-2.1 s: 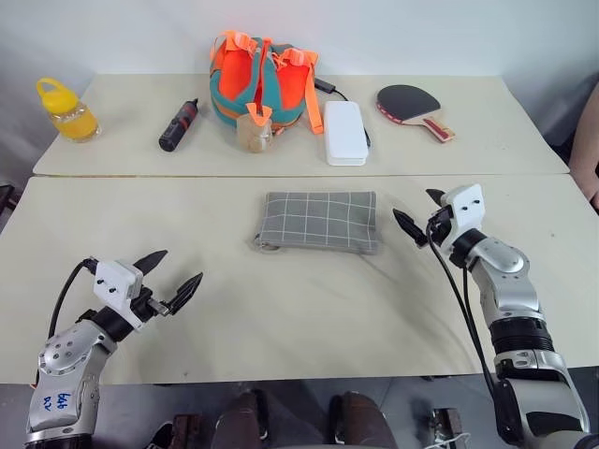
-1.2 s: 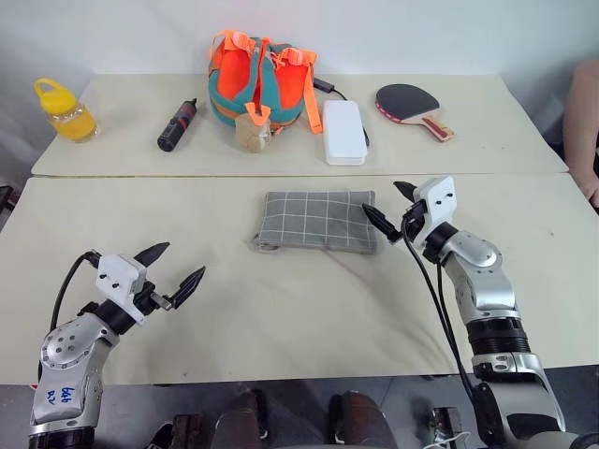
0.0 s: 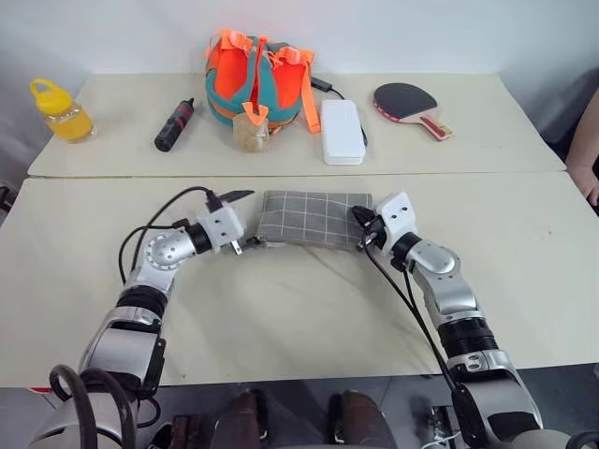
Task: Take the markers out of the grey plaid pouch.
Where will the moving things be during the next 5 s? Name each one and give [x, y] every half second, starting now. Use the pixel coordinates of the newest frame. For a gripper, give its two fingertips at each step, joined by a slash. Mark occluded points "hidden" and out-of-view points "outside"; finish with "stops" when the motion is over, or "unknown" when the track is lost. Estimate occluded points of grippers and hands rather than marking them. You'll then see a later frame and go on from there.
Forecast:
grey plaid pouch: [315, 220] [316, 220] [317, 214] [318, 219] [316, 219] [317, 216] [314, 221] [316, 219] [325, 220] [344, 232] [348, 235]
left gripper: [255, 192]/[270, 238] [275, 203]/[278, 239] [277, 211]/[275, 221] [282, 216]/[279, 222] [275, 215]/[274, 224] [262, 199]/[268, 222] [262, 208]/[267, 228] [265, 217]/[267, 222] [276, 219]/[278, 224] [304, 232]/[303, 238] [310, 238]/[308, 245]
right gripper: [351, 210]/[355, 206] [352, 210]/[356, 207] [343, 208]/[356, 195] [313, 247]/[318, 211] [319, 233]/[320, 219] [327, 223]/[325, 213] [326, 227]/[325, 218] [329, 224]/[332, 207] [326, 229]/[336, 202] [307, 260]/[320, 240] [307, 273]/[319, 260]

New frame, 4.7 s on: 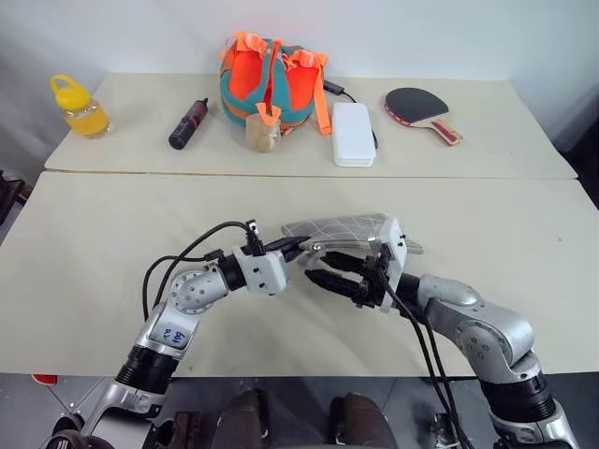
grey plaid pouch: [348, 235] [347, 235] [347, 235] [337, 236] [318, 239] [300, 236] [302, 230] [315, 232] [327, 234] [335, 235] [337, 234]
left gripper: [310, 237]/[308, 244] [310, 239]/[308, 246] [310, 241]/[307, 248] [301, 245]/[298, 253] [280, 250]/[276, 257] [259, 245]/[256, 253] [253, 242]/[254, 249] [265, 239]/[268, 246] [278, 239]/[282, 246] [291, 240]/[295, 247] [299, 238]/[303, 246]
right gripper: [304, 272]/[319, 257] [309, 273]/[320, 262] [314, 274]/[320, 266] [332, 271]/[335, 267] [367, 267]/[368, 263] [387, 260]/[388, 256] [384, 226]/[392, 212] [345, 219]/[350, 208] [310, 233]/[312, 227] [315, 244]/[316, 234] [328, 253]/[329, 227]

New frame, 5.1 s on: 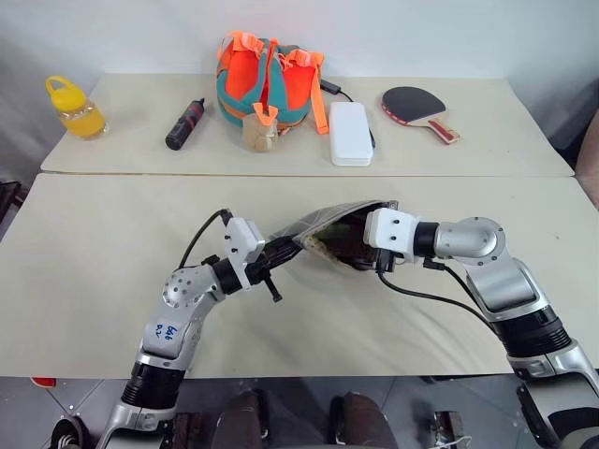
grey plaid pouch: [337, 234] [363, 233] [365, 243] [366, 249] [364, 246] [362, 243] [340, 234] [319, 227] [318, 226] [321, 226] [336, 231]
green highlighter: hidden hidden hidden hidden hidden hidden hidden [392, 185] [394, 205] [395, 225] hidden
left gripper: [299, 238]/[303, 245] [317, 243]/[320, 250] [320, 251]/[324, 258] [322, 256]/[326, 263] [321, 255]/[325, 261] [320, 254]/[324, 260] [292, 245]/[294, 251] [272, 240]/[273, 244] [271, 240]/[272, 244] [275, 242]/[276, 246] [291, 248]/[293, 252]
right gripper: [329, 254]/[330, 224] [343, 249]/[343, 232] [338, 255]/[337, 242] [334, 259]/[333, 248] [333, 257]/[332, 248] [332, 254]/[331, 249] [356, 226]/[357, 219] [390, 196]/[393, 188] [399, 178]/[408, 158] [395, 157]/[410, 126] [344, 216]/[347, 201]

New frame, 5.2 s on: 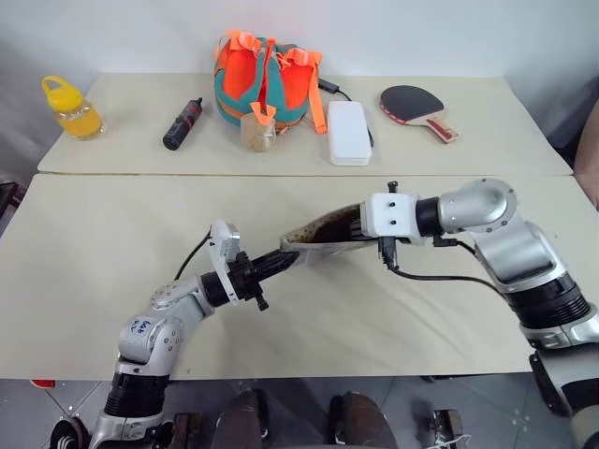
grey plaid pouch: [342, 233] [348, 258] [347, 255] [347, 254] [345, 254] [343, 252] [343, 244] [332, 227] [301, 223] [269, 218] [244, 215]
red and black marker: hidden hidden hidden hidden hidden hidden [341, 241] [316, 169] [339, 196] [361, 223] [380, 245]
left gripper: [298, 250]/[299, 254] [302, 261]/[303, 266] [304, 261]/[305, 266] [305, 261]/[306, 266] [306, 261]/[307, 266] [303, 259]/[304, 265] [299, 253]/[300, 258] [286, 239]/[287, 242] [259, 235]/[265, 247] [231, 232]/[243, 252] [199, 233]/[218, 256]
right gripper: [323, 239]/[322, 231] [331, 262]/[329, 253] [328, 263]/[325, 251] [324, 264]/[320, 250] [322, 264]/[318, 250] [321, 260]/[318, 250] [320, 240]/[320, 232] [300, 171]/[305, 154] [323, 205]/[327, 180] [345, 238]/[349, 206] [366, 263]/[374, 227]

